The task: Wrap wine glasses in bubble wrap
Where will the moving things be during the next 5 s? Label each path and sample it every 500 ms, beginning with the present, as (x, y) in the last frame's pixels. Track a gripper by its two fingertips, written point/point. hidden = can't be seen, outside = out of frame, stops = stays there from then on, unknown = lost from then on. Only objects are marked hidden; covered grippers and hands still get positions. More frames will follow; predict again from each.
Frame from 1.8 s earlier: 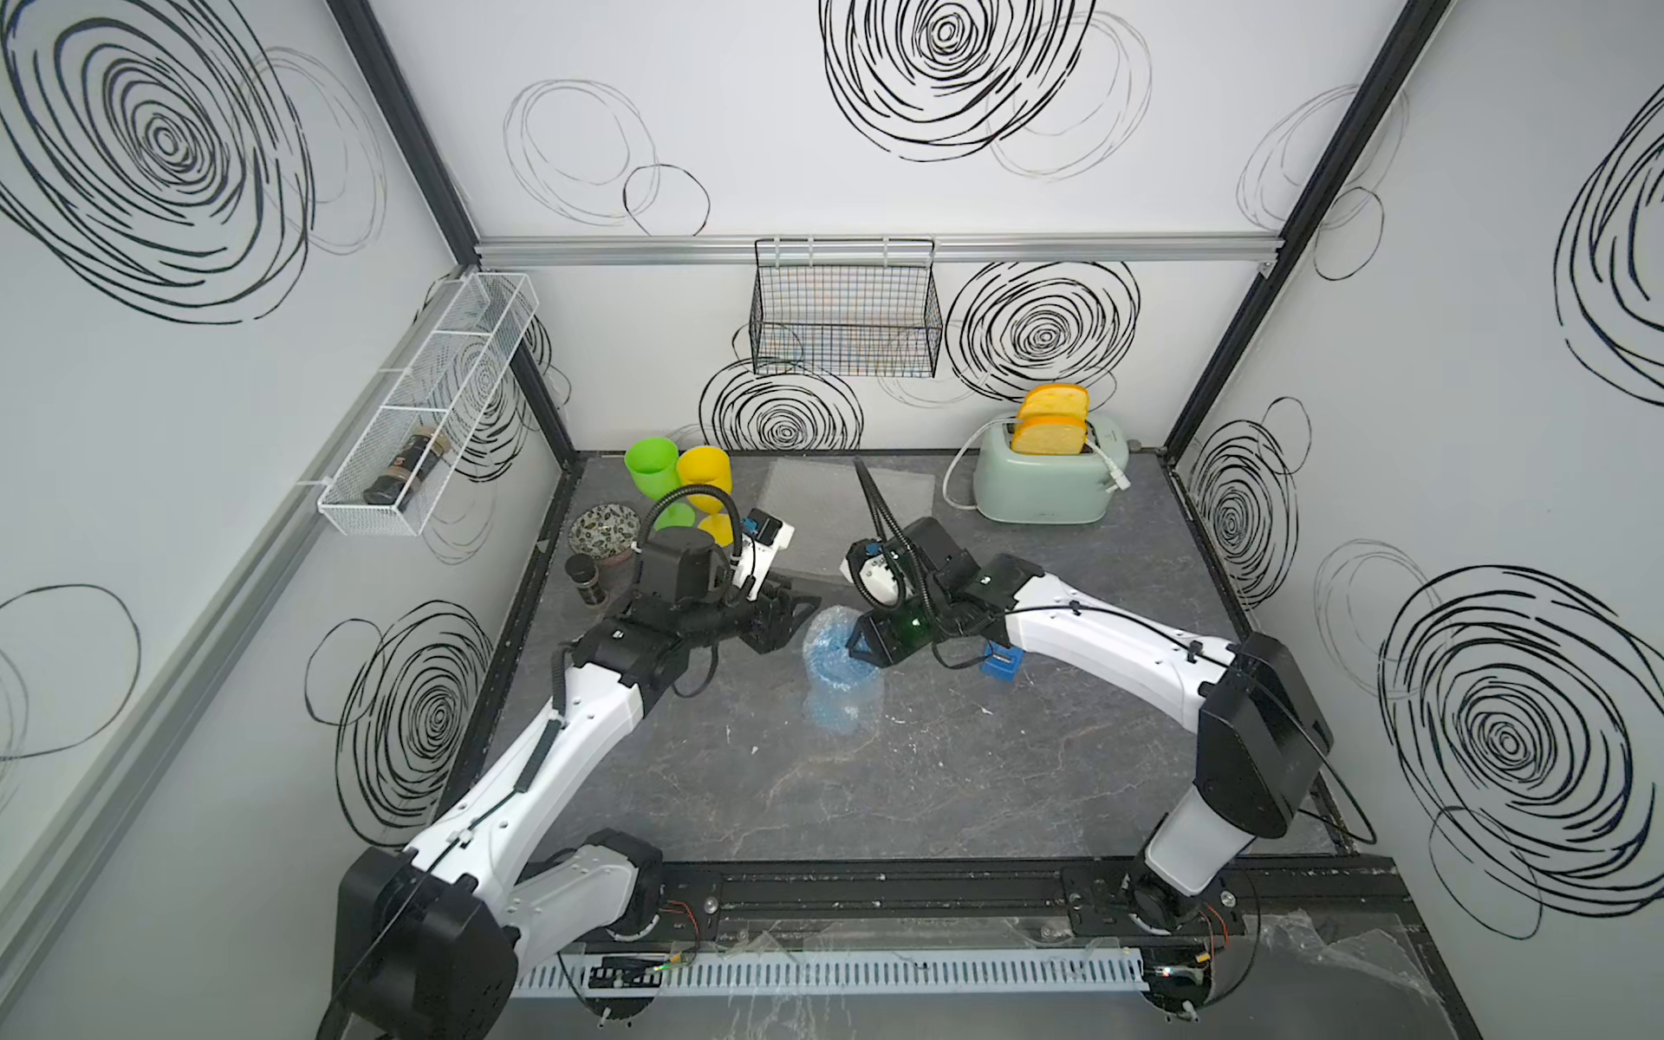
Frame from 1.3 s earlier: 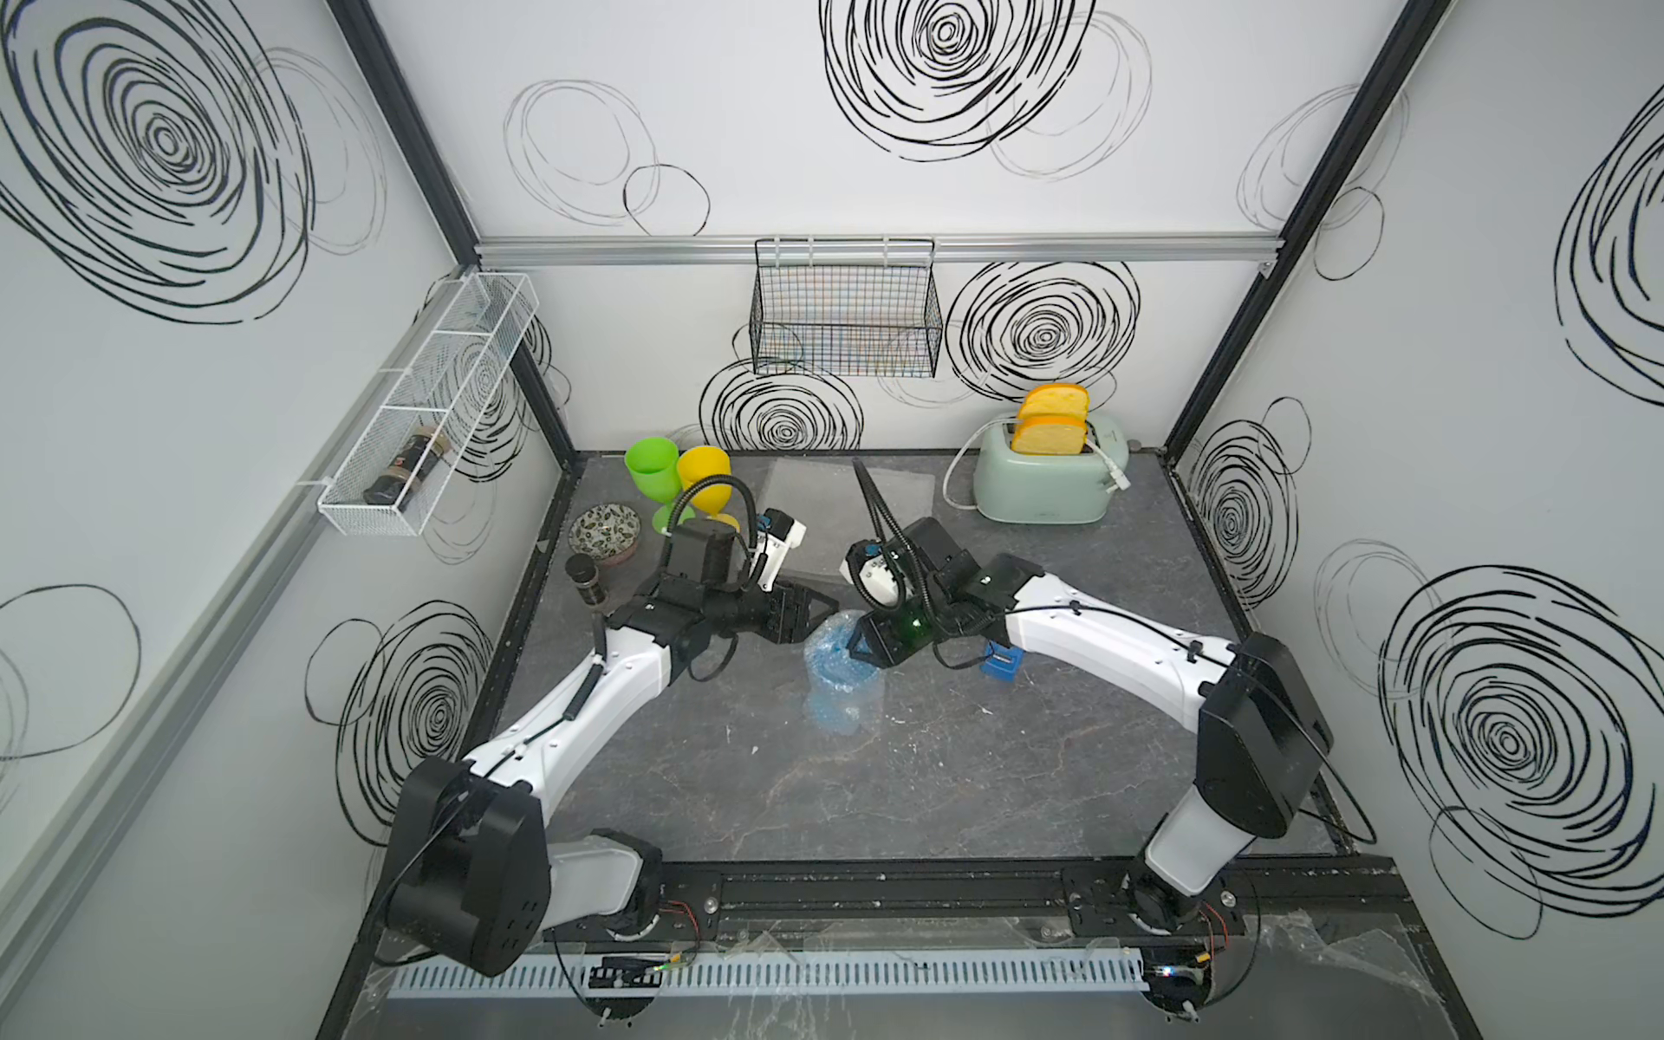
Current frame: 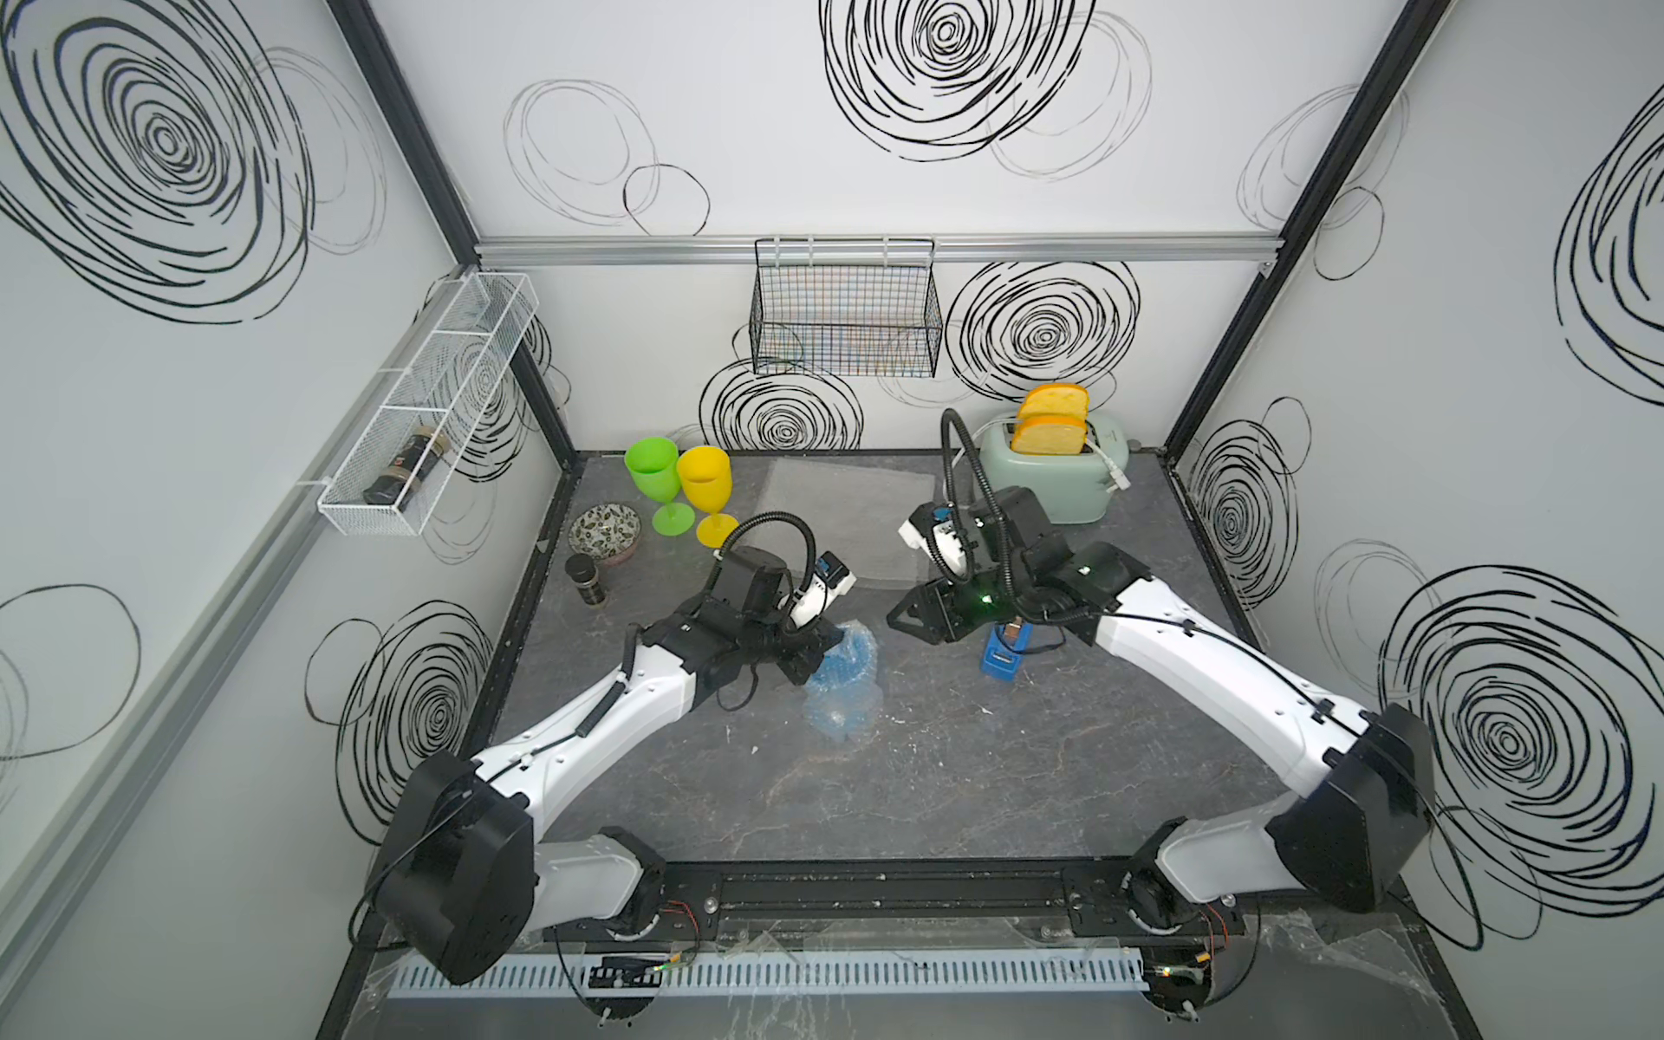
blue wine glass in bubble wrap: (842, 679) (832, 676) (708, 641) (654, 620) stops
clear bubble wrap sheet: (837, 523) (837, 523) (837, 523) (837, 523) (837, 523) (837, 523) (843, 549) (858, 616) (866, 593) stops
robot's left gripper: (835, 633)/(841, 638) (805, 631)/(807, 634) (656, 593)/(659, 595) (612, 570)/(628, 579) (579, 527)/(642, 558) (625, 501)/(692, 534) (677, 538)/(738, 570) (687, 535)/(746, 569) (755, 570)/(800, 619) (880, 591)/(900, 640) (921, 582)/(922, 584)
robot's right gripper: (889, 621)/(909, 611) (946, 591)/(968, 585) (934, 576)/(956, 572) (914, 573)/(939, 576) (919, 562)/(948, 570) (920, 567)/(930, 571) (925, 568)/(927, 568) (918, 677)/(920, 677) (943, 572)/(944, 573) (936, 579)/(938, 580) (935, 583)/(941, 587)

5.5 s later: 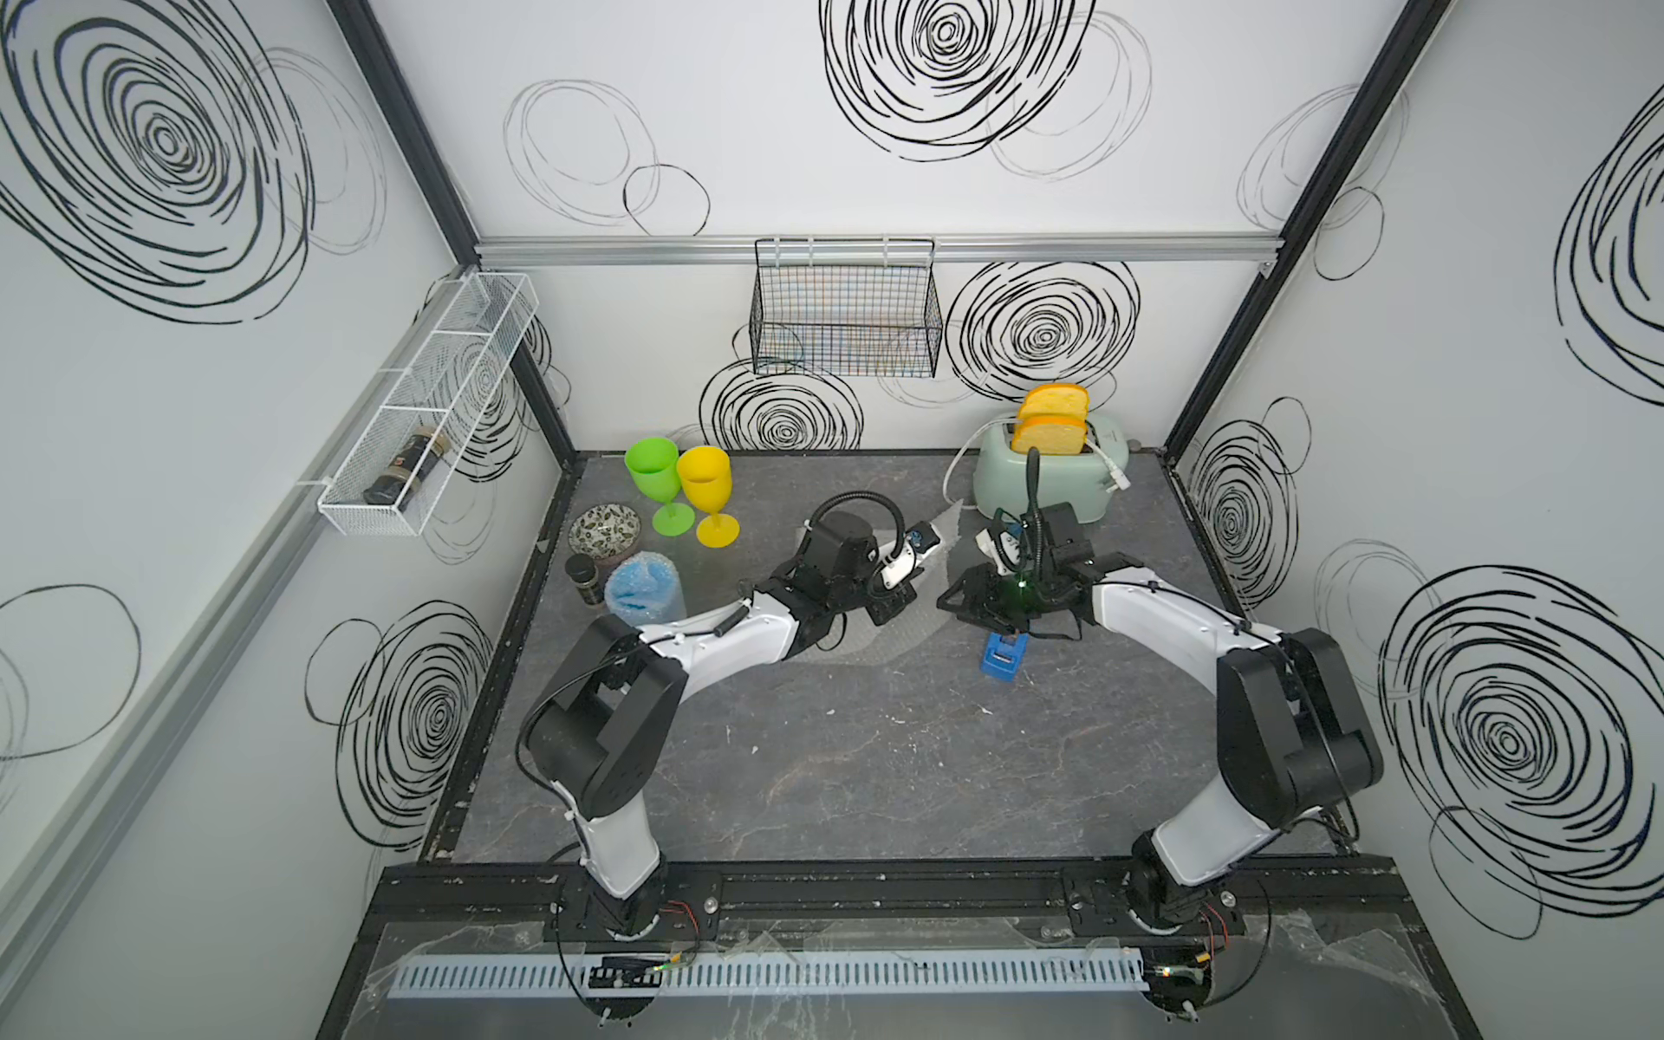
yellow wine glass: (710, 491) (710, 491) (710, 491) (710, 491) (710, 491) (710, 491) (710, 491) (710, 491) (709, 491) (729, 498) (836, 533)
clear bubble wrap sheet: (879, 590) (872, 578) (862, 568) (858, 653) (845, 710) (861, 720) (873, 722) (879, 714) stops
robot's left gripper: (919, 566)/(920, 568) (890, 525)/(891, 527) (852, 574)/(853, 576) (879, 700)/(882, 708) (826, 600)/(864, 659) (715, 484)/(774, 517) (710, 441)/(765, 477) (707, 454)/(746, 483) (718, 477)/(733, 489) (744, 490)/(745, 491) (835, 516)/(836, 518)
robot's right gripper: (937, 603)/(957, 615) (952, 609)/(953, 610) (932, 570)/(940, 577) (957, 601)/(978, 614) (895, 663)/(918, 670) (843, 730)/(866, 724) (888, 744)/(910, 734) (883, 690)/(905, 686) (870, 680)/(892, 682) (913, 599)/(964, 592) (973, 609)/(1028, 579)

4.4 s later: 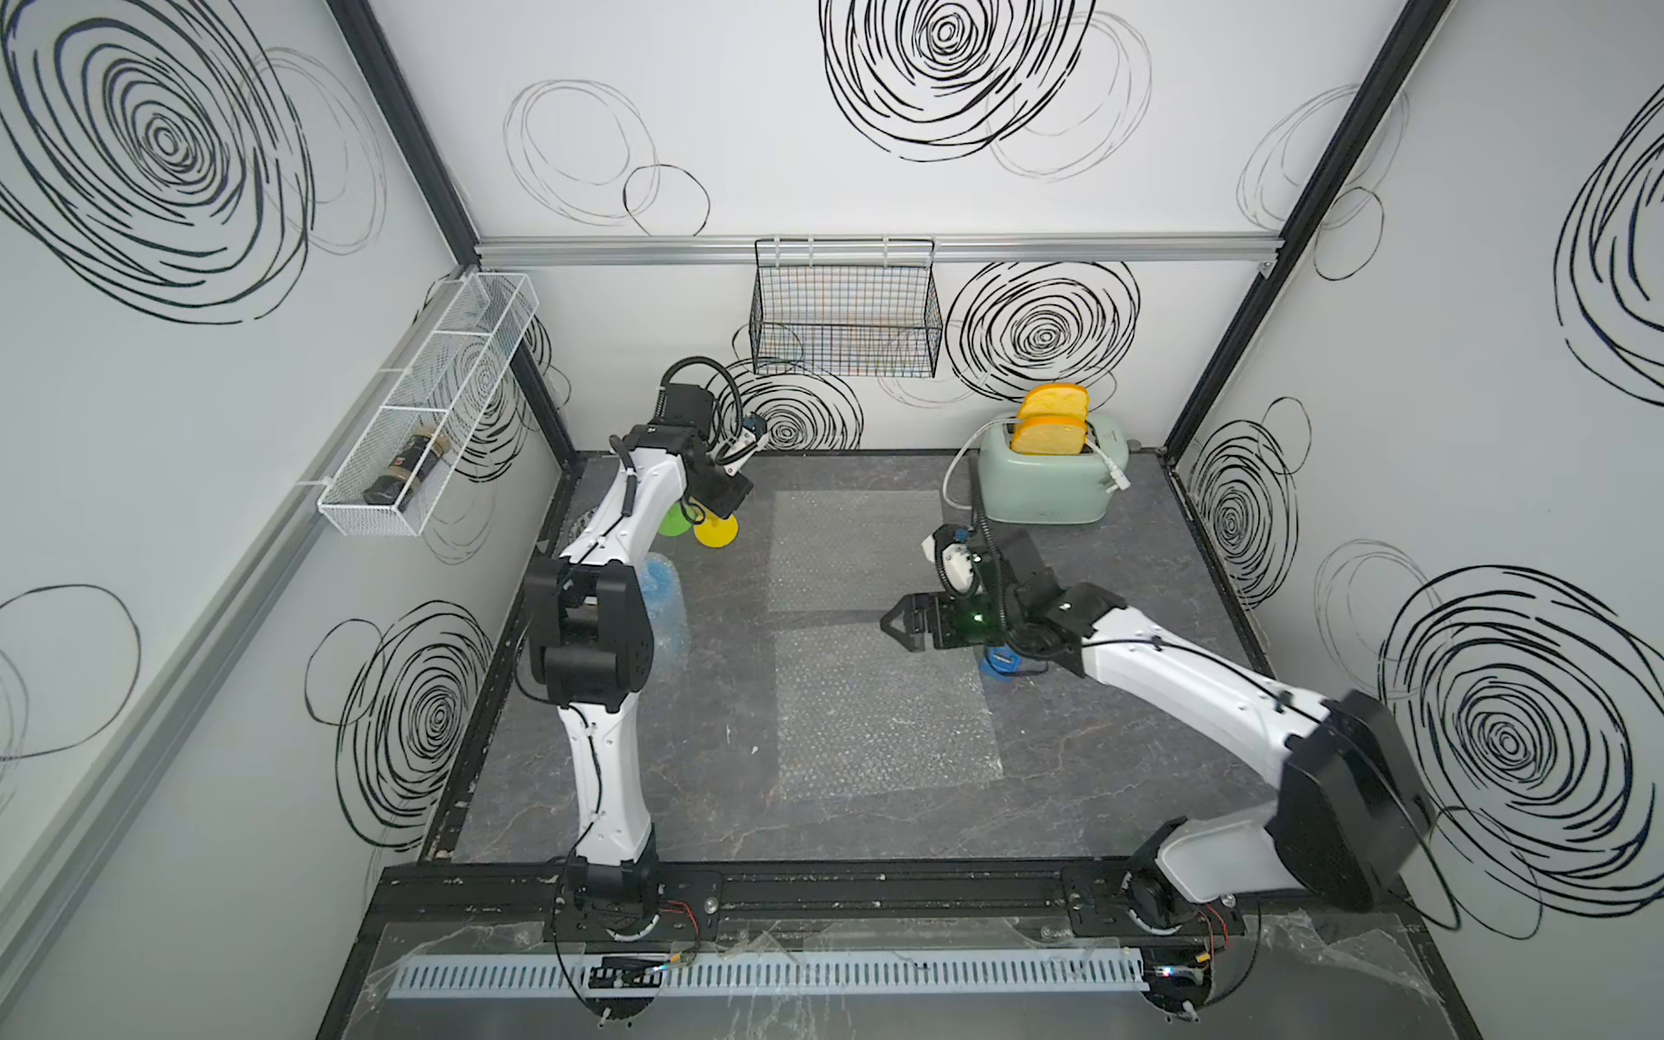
yellow wine glass: (707, 491) (814, 526) (883, 618) (902, 660) (906, 671) (920, 694) (923, 697) (919, 686) (914, 686) stops
robot's left gripper: (737, 494)/(738, 495) (813, 488)/(814, 490) (889, 649)/(889, 651) (891, 649)/(891, 651) (880, 603)/(892, 655) (803, 656)/(833, 714) (780, 654)/(807, 710) (783, 631)/(811, 687) (848, 624)/(892, 658) (860, 636)/(905, 654) (862, 642)/(908, 656)
robot's right gripper: (885, 622)/(934, 618) (985, 598)/(1041, 579) (926, 658)/(958, 608) (913, 695)/(926, 666) (912, 704)/(914, 700) (924, 745)/(928, 745) (920, 746)/(924, 746) (912, 732)/(917, 733) (902, 728)/(907, 729) stops

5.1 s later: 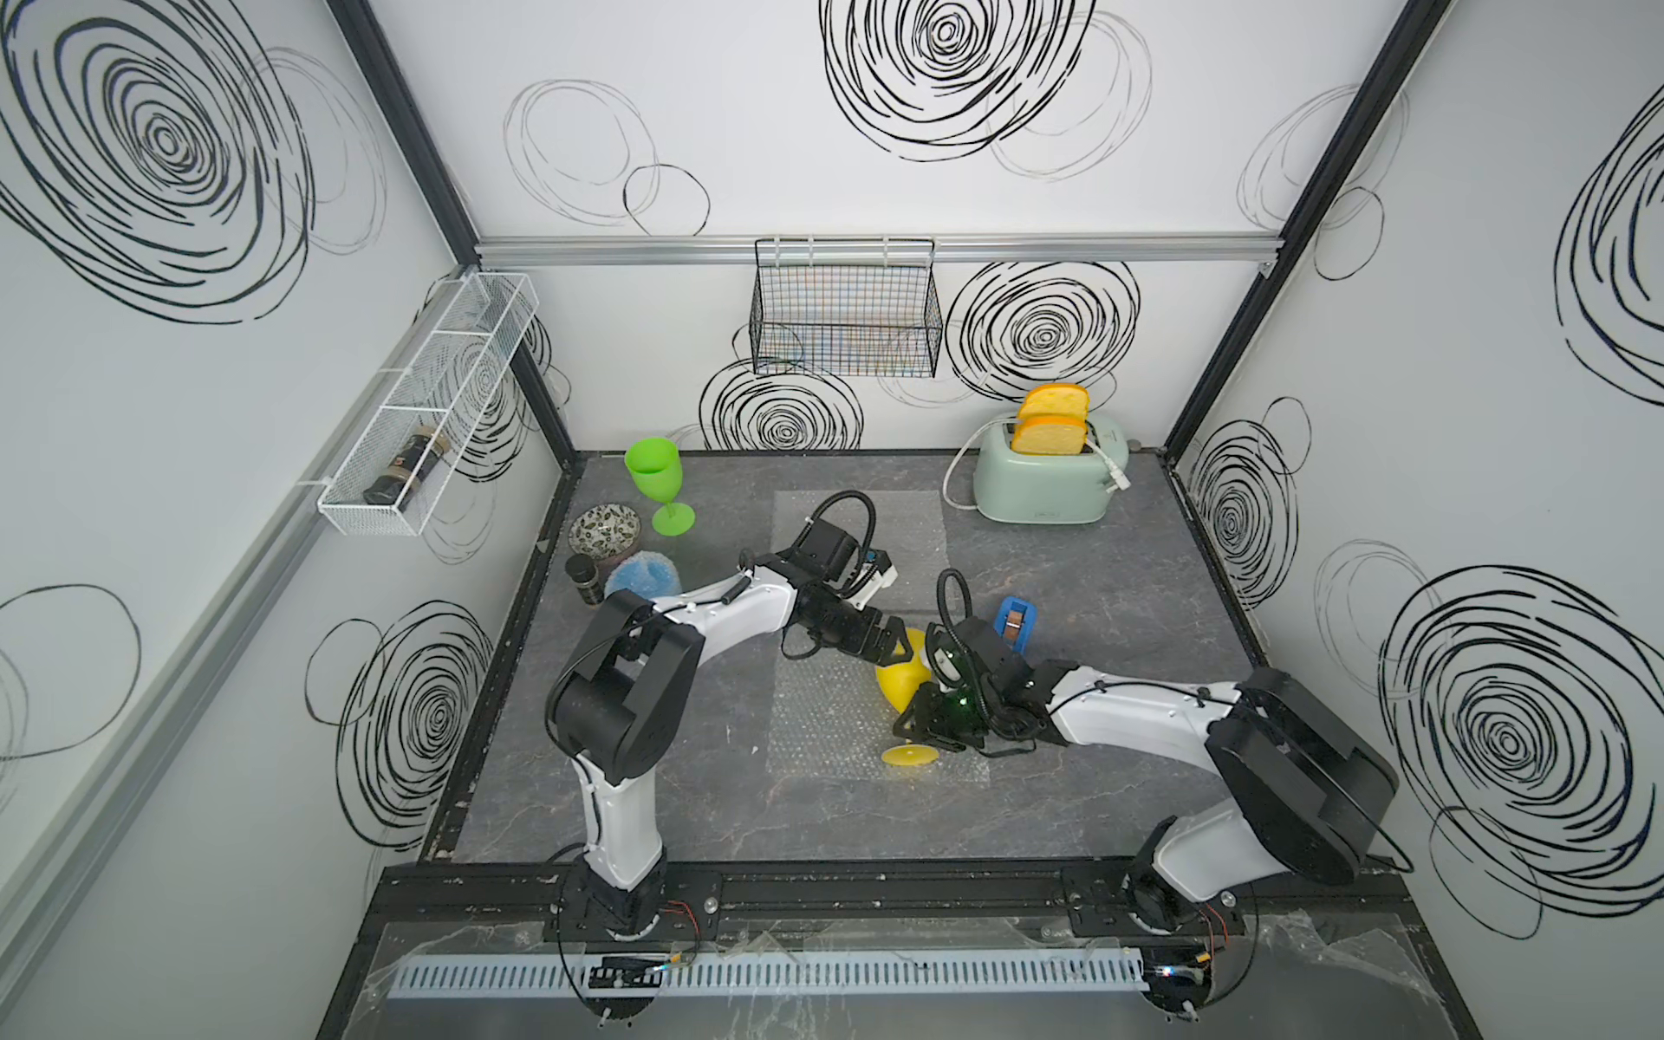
clear bubble wrap sheet: (879, 697) (879, 697) (878, 696) (871, 694) (858, 693) (848, 691) stops
robot's left gripper: (862, 642)/(908, 656) (863, 641)/(909, 656) (862, 642)/(908, 657) (857, 646)/(904, 661) (853, 642)/(898, 656) (857, 648)/(901, 653) (852, 657)/(892, 660) (861, 654)/(889, 656) (864, 654)/(886, 655) (859, 657)/(883, 658) (847, 668)/(878, 671)
robot's right gripper: (894, 729)/(909, 735) (968, 704)/(991, 718) (949, 721)/(968, 734) (945, 710)/(946, 710) (917, 706)/(919, 707) (893, 705)/(895, 705) (886, 709)/(889, 710) (892, 678)/(913, 684) (904, 650)/(937, 670) (894, 646)/(925, 667) (886, 646)/(919, 662)

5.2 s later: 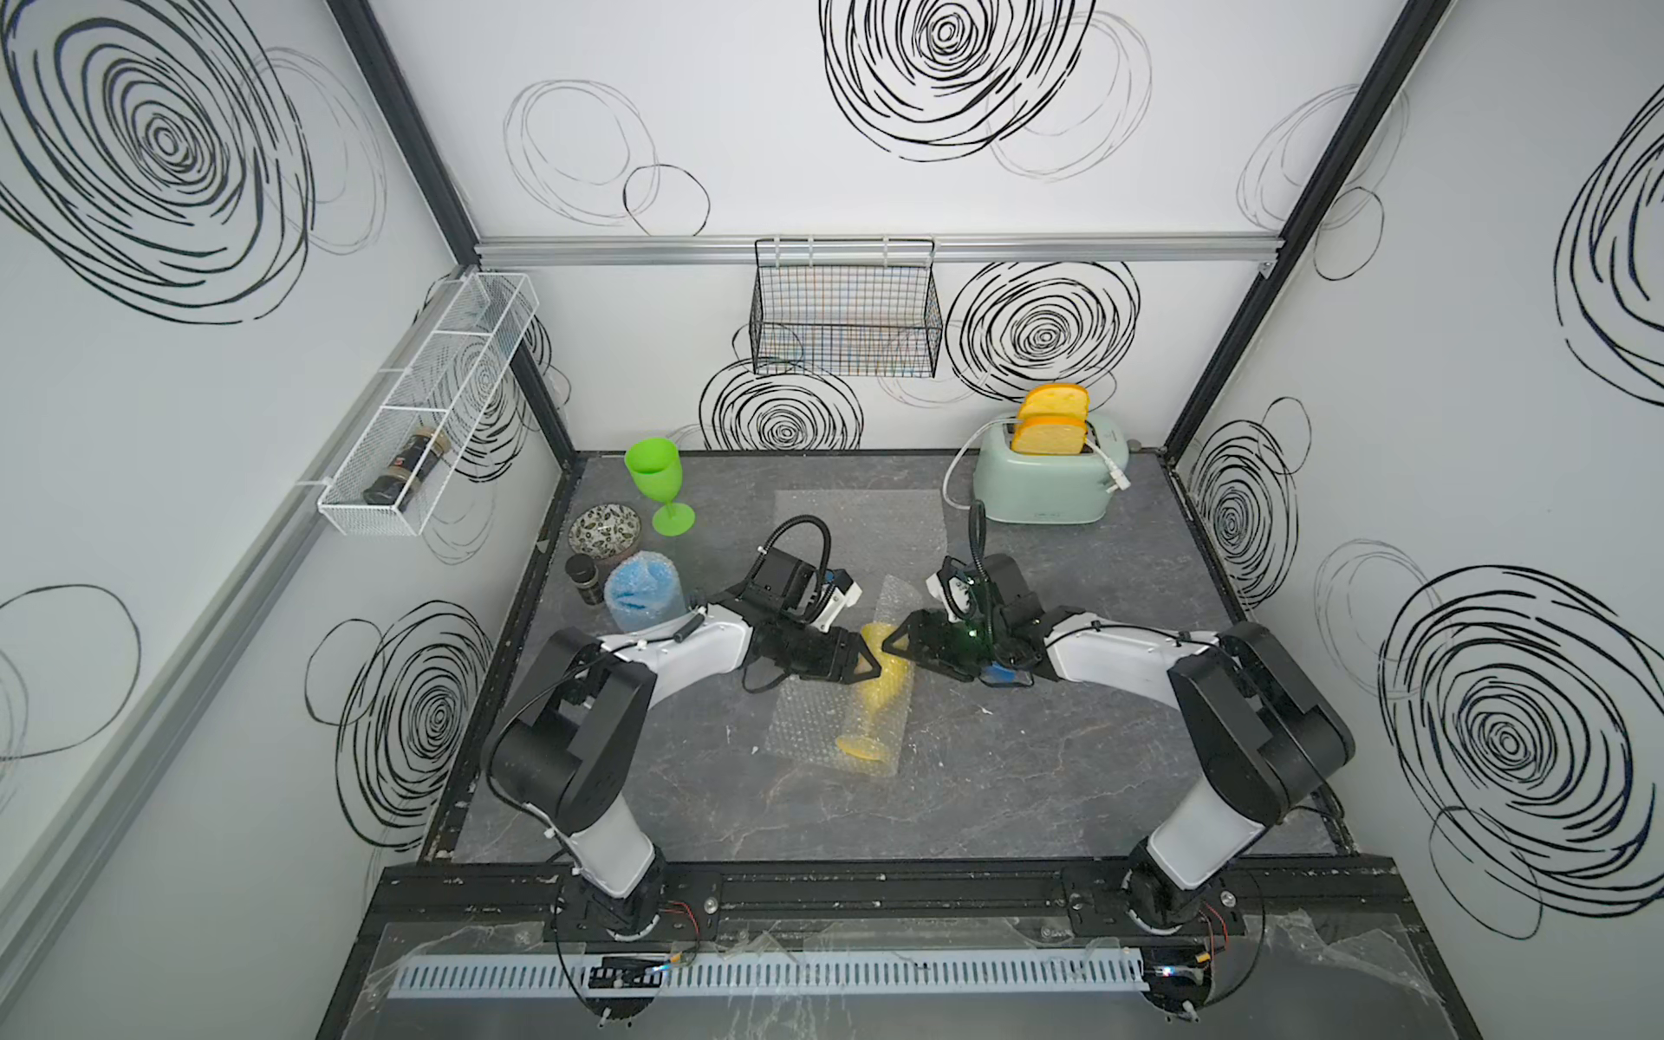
robot's left gripper: (852, 669)/(879, 671) (853, 653)/(879, 653) (853, 645)/(878, 644) (855, 644)/(878, 644) (850, 647)/(877, 646) (785, 657)/(817, 652) (797, 672)/(818, 668) (782, 663)/(812, 657) (816, 669)/(831, 660) (816, 651)/(820, 649) (857, 646)/(859, 645)

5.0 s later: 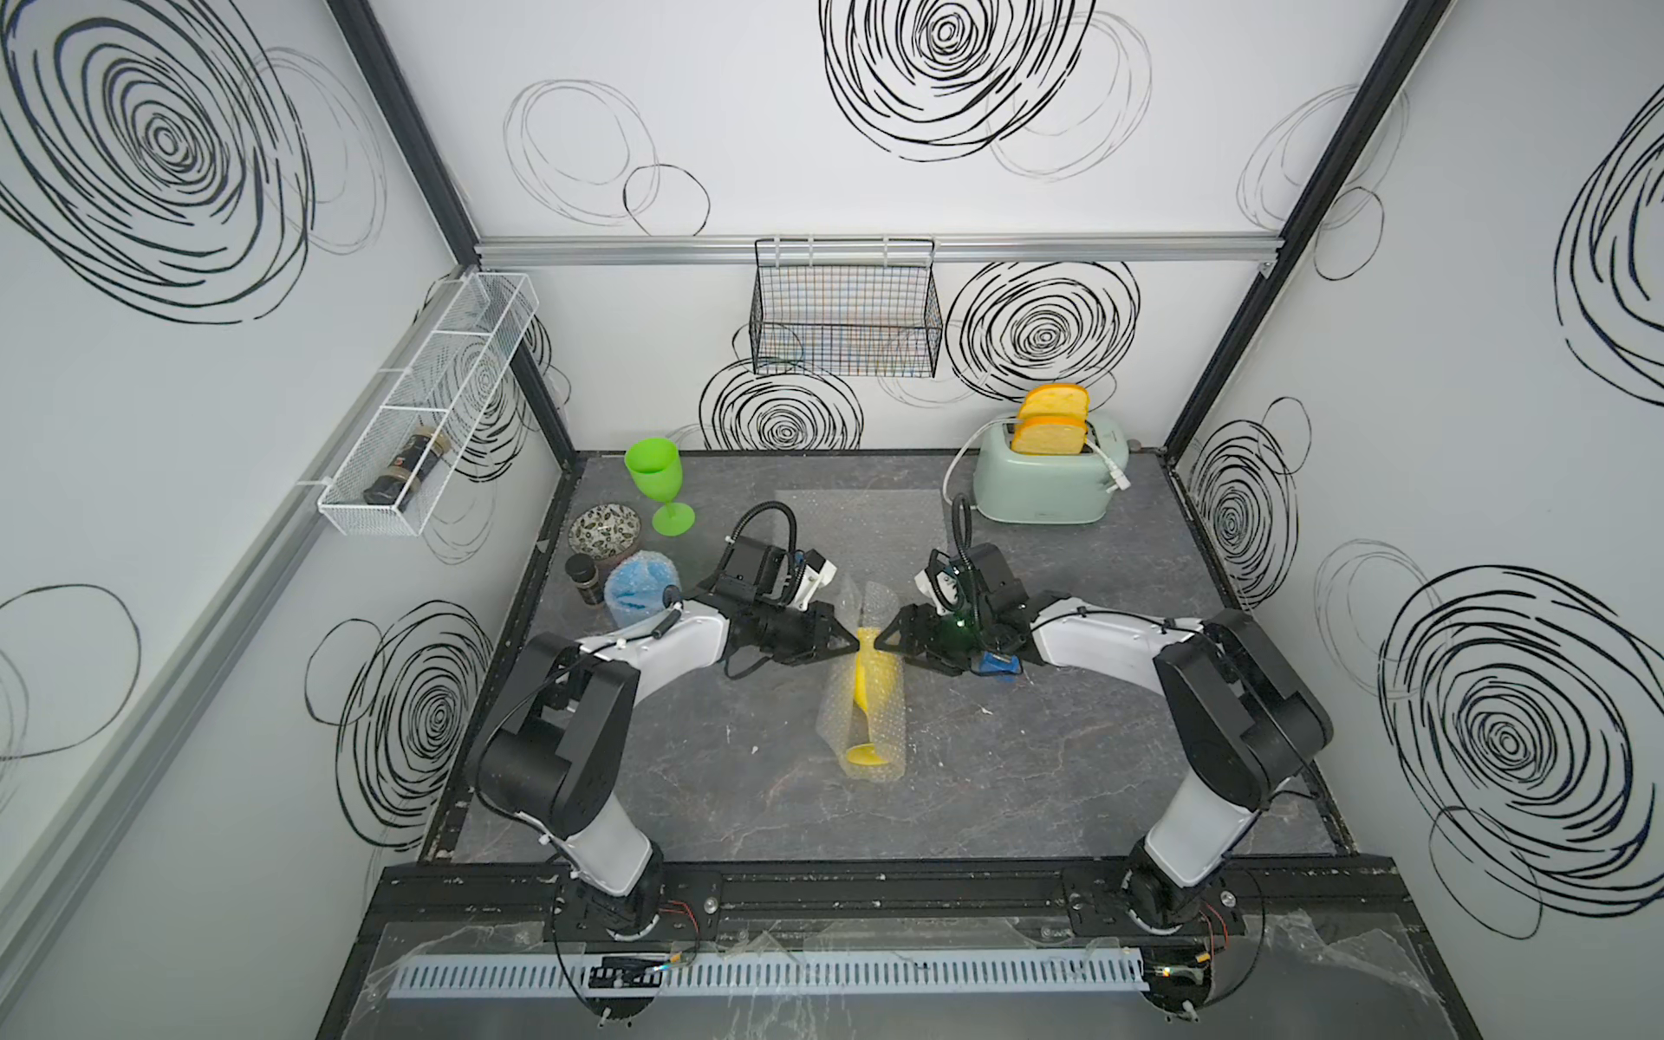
yellow wine glass: (871, 692) (858, 705) (848, 710) (840, 712) (831, 715) stops
clear bubble wrap sheet: (863, 684) (866, 694) (858, 702) (845, 707) (836, 710) stops
robot's left gripper: (856, 646)/(857, 646) (865, 649)/(871, 647) (850, 653)/(859, 651) (835, 652)/(847, 650) (828, 655)/(841, 653) (822, 655)/(829, 655) stops
robot's right gripper: (876, 645)/(906, 660) (872, 656)/(903, 670) (861, 665)/(892, 678) (844, 673)/(874, 686) (831, 681)/(860, 693) (824, 683)/(852, 694) (823, 686)/(851, 696) (837, 676)/(845, 678) (842, 715)/(843, 716) (830, 744)/(832, 744) (807, 694)/(836, 690)

